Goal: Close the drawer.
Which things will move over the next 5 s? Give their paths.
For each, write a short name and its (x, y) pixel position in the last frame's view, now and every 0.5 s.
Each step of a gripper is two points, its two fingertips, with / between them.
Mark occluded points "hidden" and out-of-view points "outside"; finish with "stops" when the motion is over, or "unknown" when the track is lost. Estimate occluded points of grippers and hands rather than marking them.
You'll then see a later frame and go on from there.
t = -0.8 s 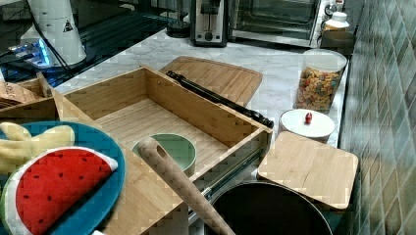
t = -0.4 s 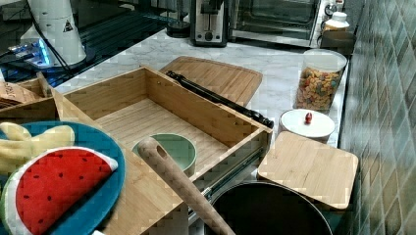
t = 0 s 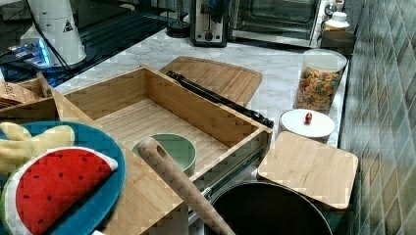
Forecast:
wooden drawer with black handle: (168, 131) (168, 131) (168, 131) (168, 131) (168, 131) (163, 134) (154, 138) (146, 142) (130, 150) (103, 163) (91, 170)
robot gripper: outside outside outside (237, 90)/(242, 91) (237, 93)/(242, 94) (229, 98)/(235, 100) (217, 104)/(223, 105) (205, 110)/(211, 111) (188, 118)/(193, 120) (161, 131)/(166, 133) (150, 137)/(155, 139)

